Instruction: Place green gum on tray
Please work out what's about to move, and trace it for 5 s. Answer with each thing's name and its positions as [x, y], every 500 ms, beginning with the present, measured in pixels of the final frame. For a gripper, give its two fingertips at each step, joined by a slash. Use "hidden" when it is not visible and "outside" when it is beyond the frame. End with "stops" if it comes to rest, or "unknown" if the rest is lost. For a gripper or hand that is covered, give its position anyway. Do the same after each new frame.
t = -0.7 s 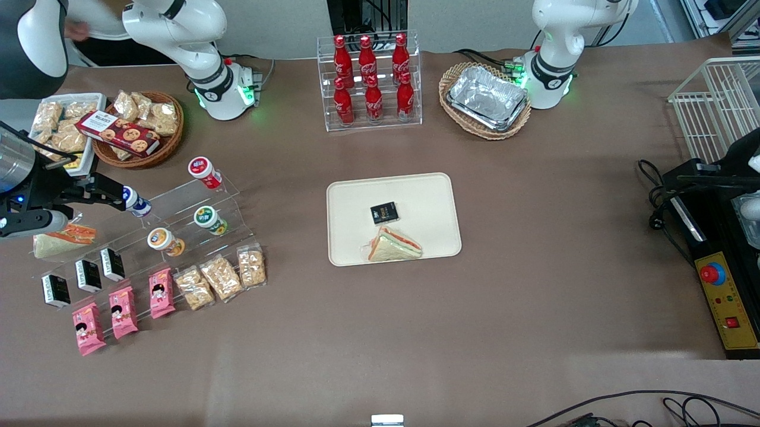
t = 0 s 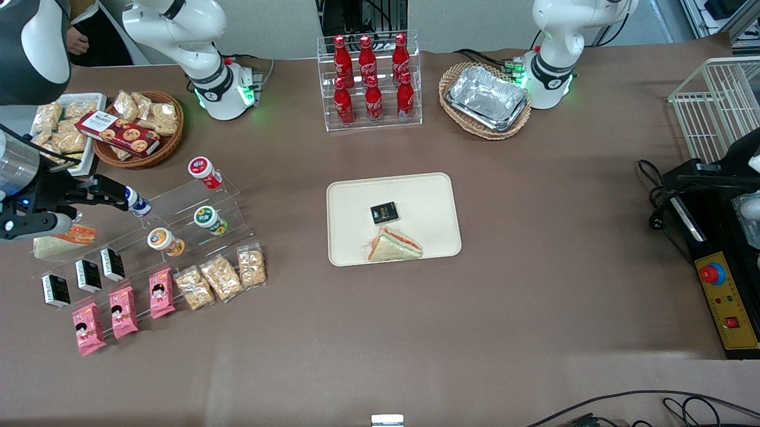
green-capped gum bottle: [210, 221] [210, 221] [210, 221] [210, 221] [210, 221] [210, 221] [211, 221] [213, 221] [200, 214] [203, 191] [226, 160]
gripper: [78, 214]/[125, 206] [101, 227]/[144, 219] [129, 229]/[168, 222] [155, 228]/[191, 221] [177, 225]/[211, 220] [188, 221]/[221, 215] [193, 218]/[224, 213] [201, 218]/[221, 215] [191, 215]/[212, 211] [155, 187]/[180, 182] [196, 155]/[223, 151]

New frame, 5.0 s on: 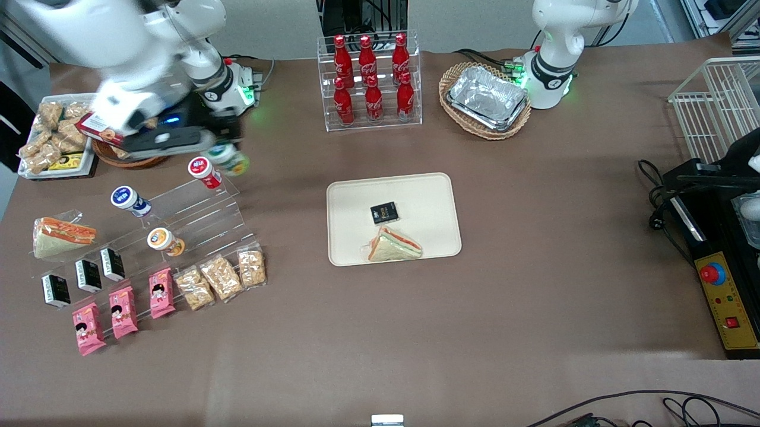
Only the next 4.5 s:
green-capped gum bottle: [228, 158] [283, 170] [335, 182] [344, 188] [353, 194] [355, 199] stops
gripper: [204, 152]/[231, 148] [285, 145]/[310, 146] [324, 173]/[345, 176] [336, 188]/[355, 190] [344, 187]/[362, 189] [338, 185]/[366, 189] [337, 185]/[367, 189] [330, 185]/[362, 189] [303, 173]/[341, 175] [227, 177]/[271, 172]

